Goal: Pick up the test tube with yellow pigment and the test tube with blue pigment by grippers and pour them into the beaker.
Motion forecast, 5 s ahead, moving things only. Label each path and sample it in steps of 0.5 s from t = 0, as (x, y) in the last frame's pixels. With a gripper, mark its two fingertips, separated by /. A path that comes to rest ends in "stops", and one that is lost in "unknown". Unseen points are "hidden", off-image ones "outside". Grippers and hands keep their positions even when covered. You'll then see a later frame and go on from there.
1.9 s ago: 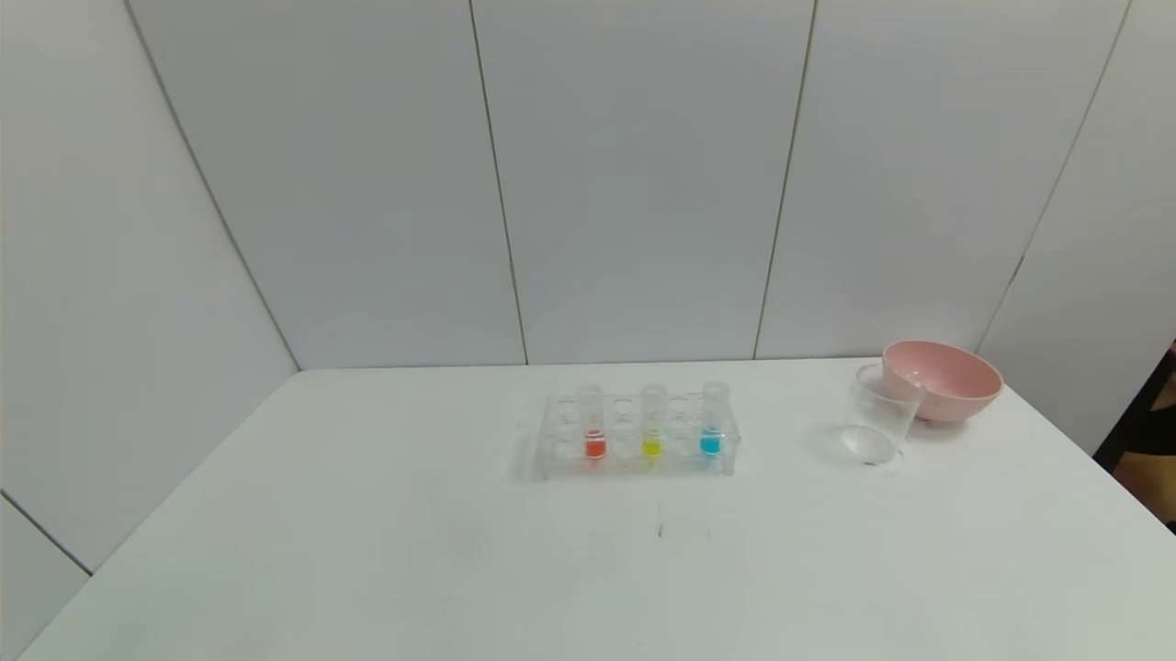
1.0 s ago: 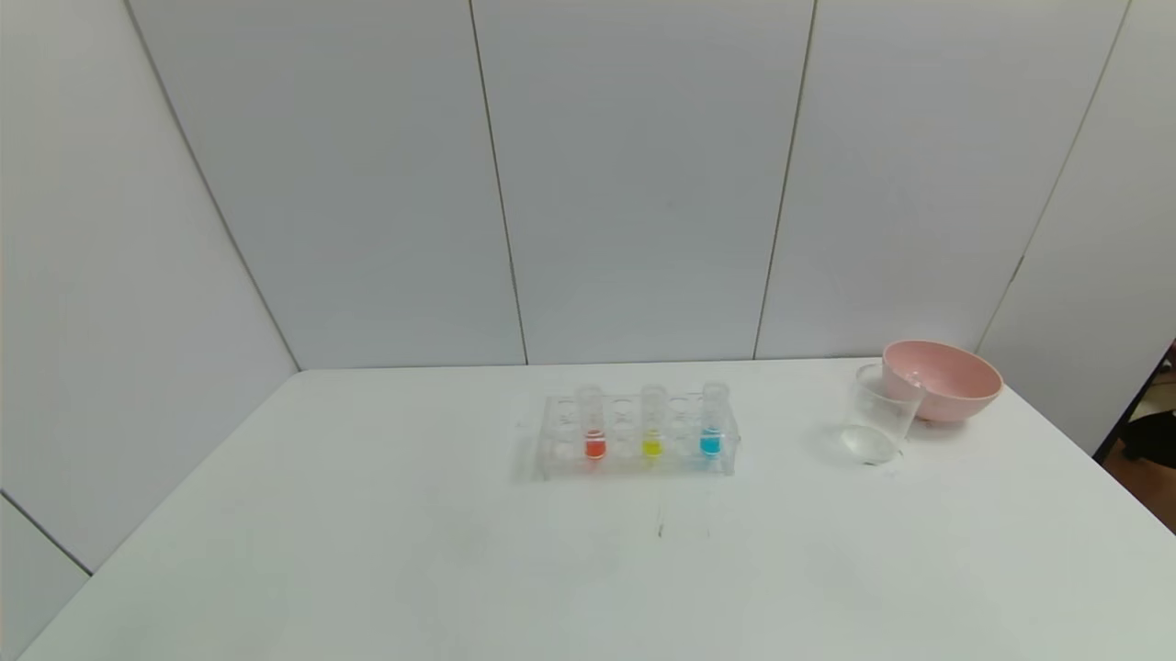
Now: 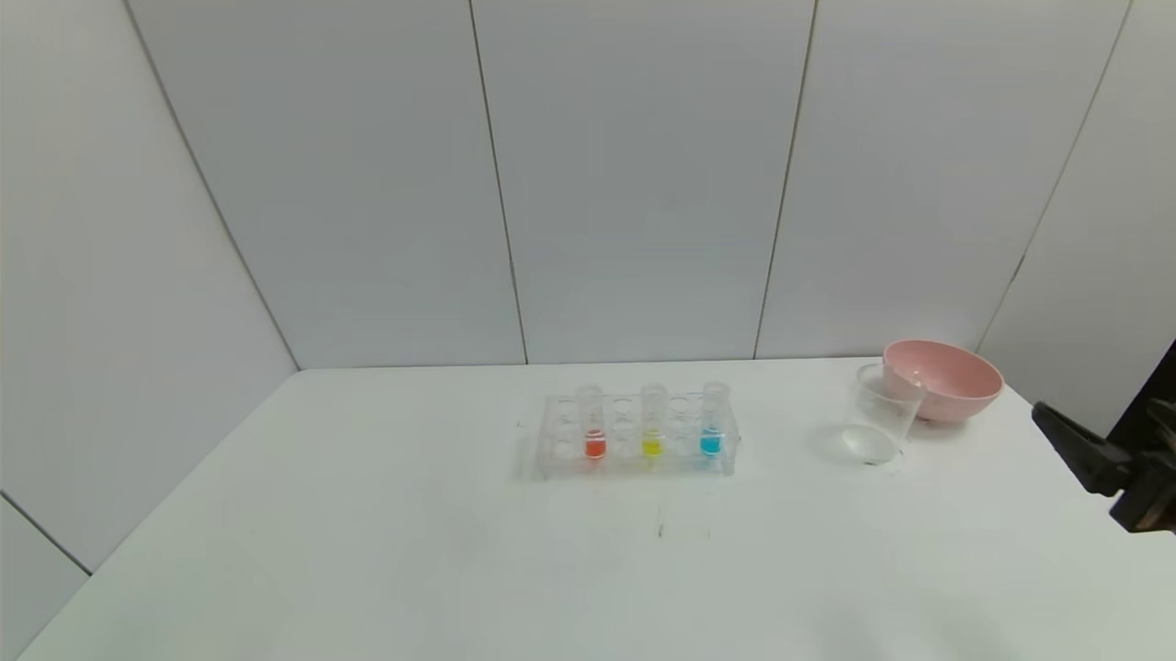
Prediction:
robot's right gripper: (1037, 418)/(1145, 416) (920, 431)/(1023, 429) (783, 441)/(885, 439) (675, 455)/(774, 448) (607, 484)/(704, 468) (603, 459)/(693, 446) (609, 433)/(692, 424) (615, 423)/(694, 414) (623, 410)/(698, 402) stops

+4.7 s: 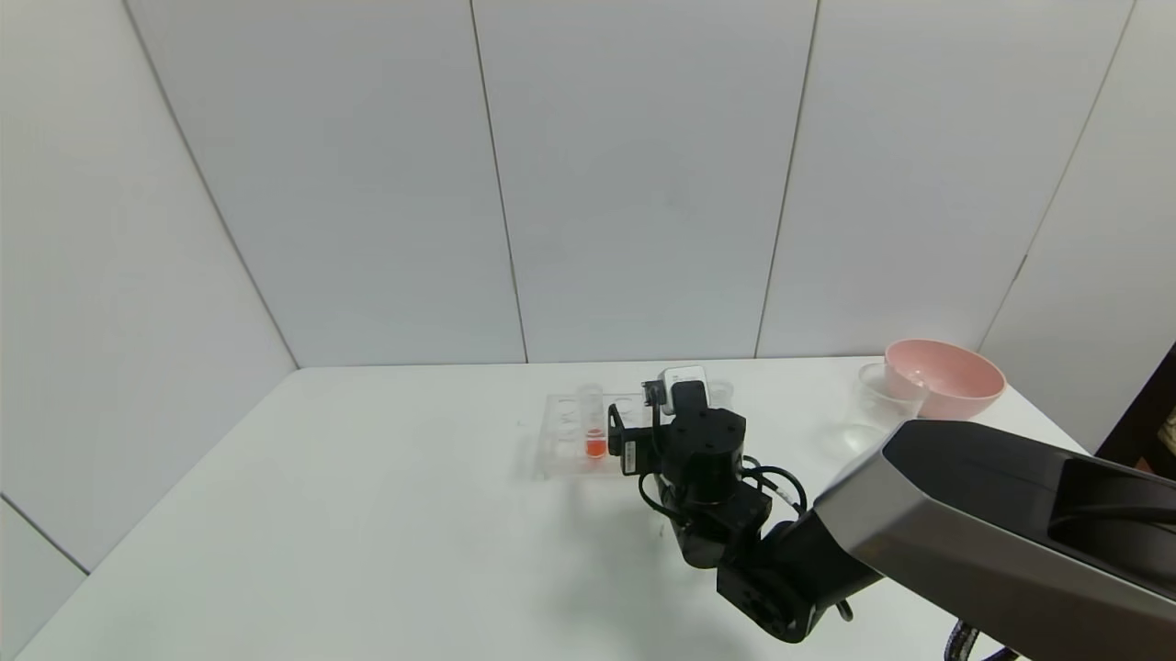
test tube with yellow pigment: hidden hidden hidden hidden hidden hidden hidden (760, 405) (864, 403) (954, 384) (958, 340)
robot's right gripper: (624, 409)/(697, 402) (638, 410)/(693, 405) (654, 410)/(674, 408) (655, 407)/(675, 405) (655, 374)/(677, 371) (649, 356)/(673, 353) (670, 368)/(694, 363) (734, 404)/(757, 397) (854, 403)/(872, 395) (937, 377)/(951, 368) (944, 328)/(958, 319)

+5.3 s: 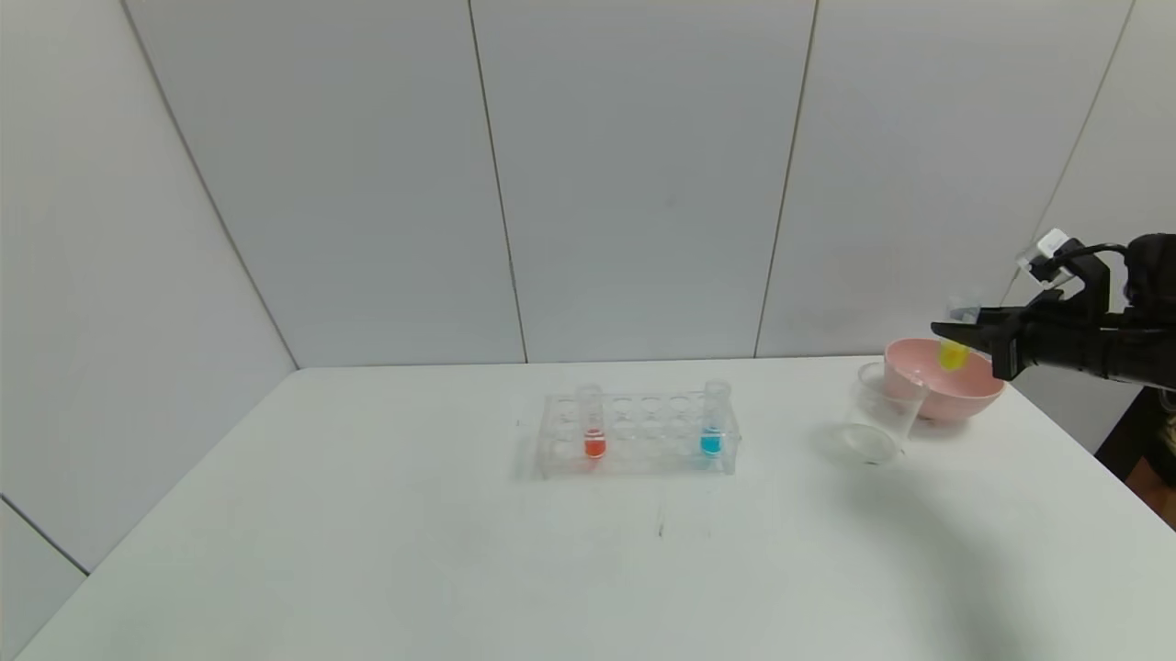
test tube with yellow pigment: (957, 330) (966, 337) (981, 349) (983, 349) (985, 351) (971, 366) (969, 372) (968, 369) (970, 364) stops
robot's right gripper: (941, 332)/(954, 323) (946, 340)/(958, 328) (961, 358)/(971, 343) (964, 359)/(971, 343) (962, 355)/(969, 338) (953, 381)/(958, 364) (951, 388)/(955, 371) (955, 387)/(958, 369) (961, 383)/(963, 364) stops

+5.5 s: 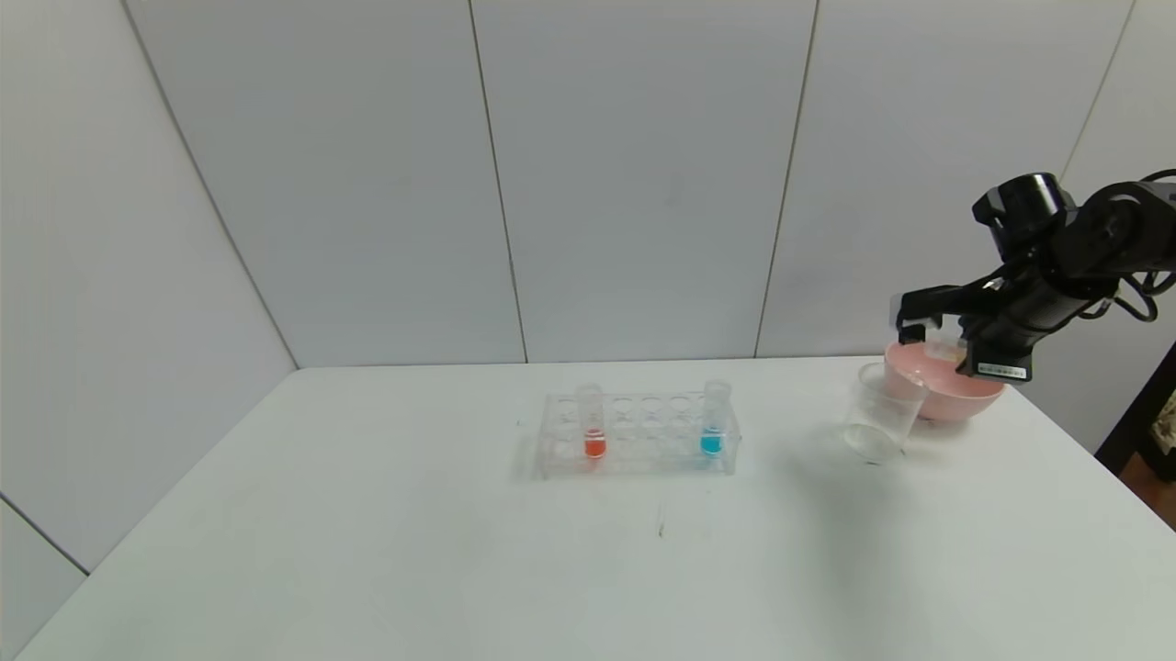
test tube with yellow pigment: (972, 356) (972, 349) (967, 347) (968, 345) (970, 342) (951, 318) (933, 294) (919, 272) (972, 270) (1012, 274) (1001, 303)
robot's right gripper: (963, 375)/(964, 355) (964, 368)/(963, 348) (959, 367)/(956, 347) (961, 366)/(958, 345) (966, 363)/(962, 343) (965, 364)/(961, 343) (941, 358)/(942, 338) (898, 276)/(912, 265) (944, 247)/(961, 244) (1001, 282)/(1021, 279) (980, 296)/(999, 294)

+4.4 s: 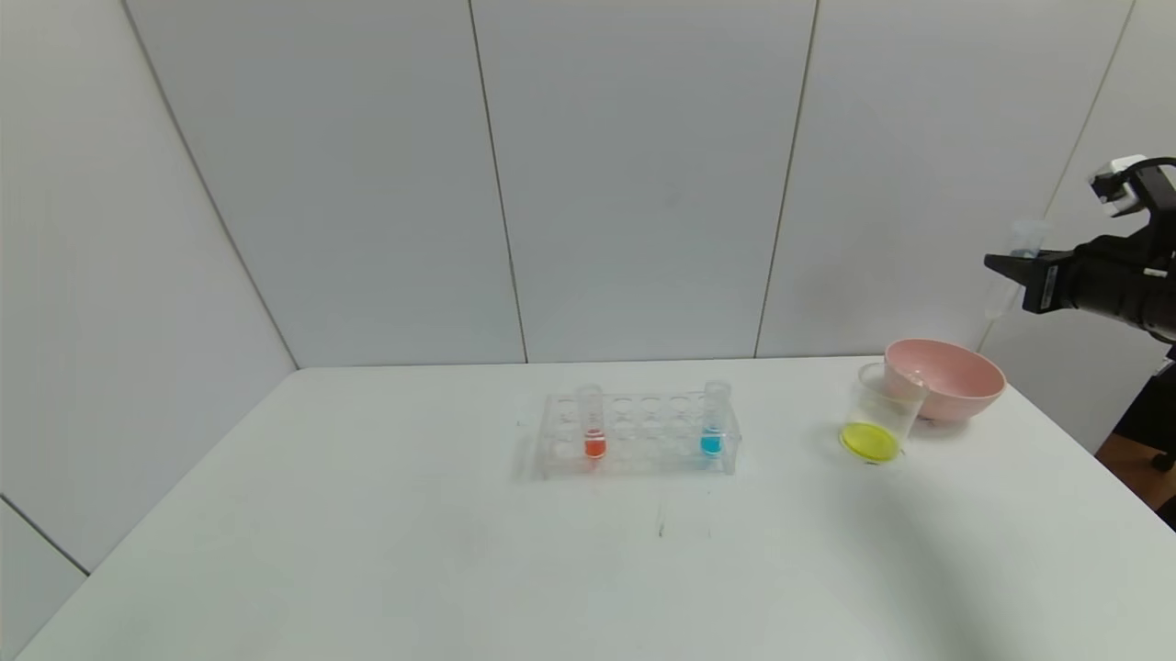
test tube with yellow pigment: (1014, 268) (1004, 297) (980, 324) (954, 350) (928, 376) (928, 378) (928, 378) hidden (928, 378) stops
robot's right gripper: (993, 268)/(1012, 264) (989, 293)/(1008, 292) (945, 306)/(963, 305) (919, 322)/(935, 320) (905, 314)/(944, 311) (881, 304)/(932, 303) (817, 304)/(887, 305) (789, 352)/(872, 351) (744, 413)/(843, 410) (702, 458)/(799, 454) (681, 432)/(766, 426)

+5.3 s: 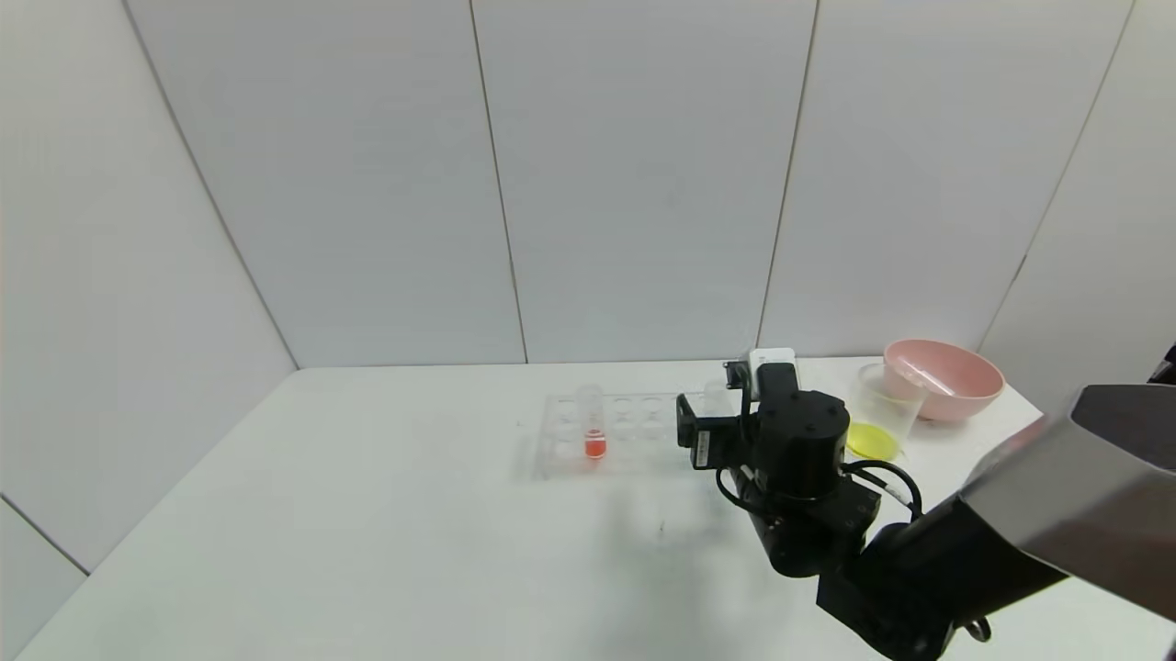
test tube with blue pigment: (713, 424) (713, 424) (713, 424) (715, 418) (717, 411) (732, 396) (747, 381) (829, 382) (923, 381) (972, 360) (1020, 340)
robot's right gripper: (687, 404)/(767, 400) (681, 401)/(753, 395) (685, 396)/(745, 391) (707, 396)/(727, 395) (712, 387)/(732, 385) (717, 352)/(739, 349) (725, 342)/(747, 340) (794, 369)/(812, 363) (947, 360)/(959, 353) (1043, 355)/(1053, 345) (1000, 322)/(1009, 312)

